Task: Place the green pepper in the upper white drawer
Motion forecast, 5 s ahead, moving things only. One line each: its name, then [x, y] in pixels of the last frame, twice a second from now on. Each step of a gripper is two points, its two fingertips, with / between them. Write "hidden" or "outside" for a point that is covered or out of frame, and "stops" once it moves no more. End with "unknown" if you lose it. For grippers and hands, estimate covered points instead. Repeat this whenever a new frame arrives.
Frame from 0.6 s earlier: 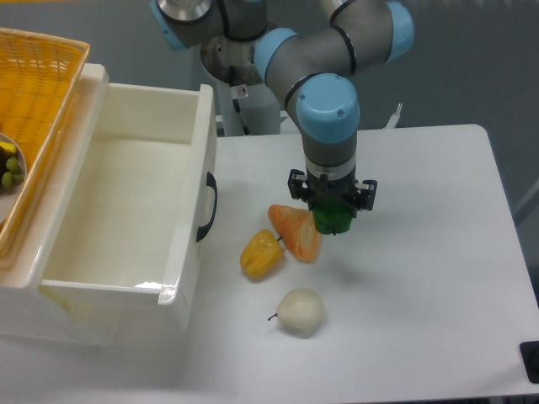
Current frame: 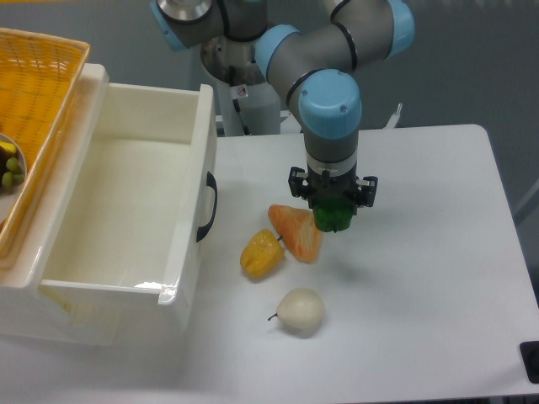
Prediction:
green pepper: [333, 212] [312, 184] [289, 155] [258, 132] [228, 131] [201, 137] [176, 141] [166, 145] [159, 148] [155, 150] [154, 151]
gripper: [327, 215]/[324, 215] [314, 206]/[311, 206] [280, 155]/[276, 154] [250, 135]/[245, 135] [225, 133]/[220, 133] [194, 144]/[188, 143] [168, 147]/[162, 146] [159, 151]/[153, 150] [154, 155]/[148, 154] [143, 157]/[137, 155] [149, 158]/[142, 157]

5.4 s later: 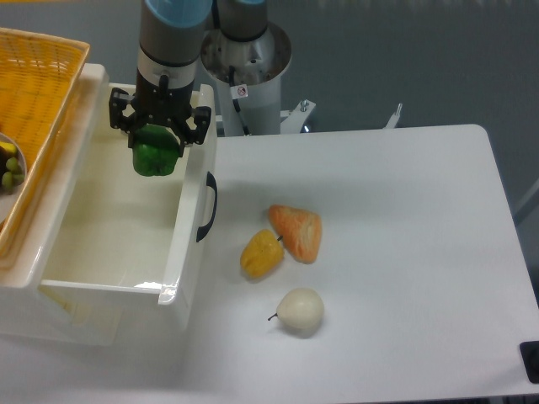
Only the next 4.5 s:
green pepper: [155, 151] [147, 151] [144, 151] [144, 151] [144, 151] [138, 198] [120, 211] [105, 213] stops
gripper: [148, 157]/[141, 156] [142, 159]/[131, 157] [140, 159]/[125, 156] [147, 160]/[118, 154] [154, 159]/[112, 151] [161, 158]/[104, 146] [160, 156]/[103, 143] [185, 150]/[126, 141] [255, 151]/[199, 142] [322, 147]/[268, 143]

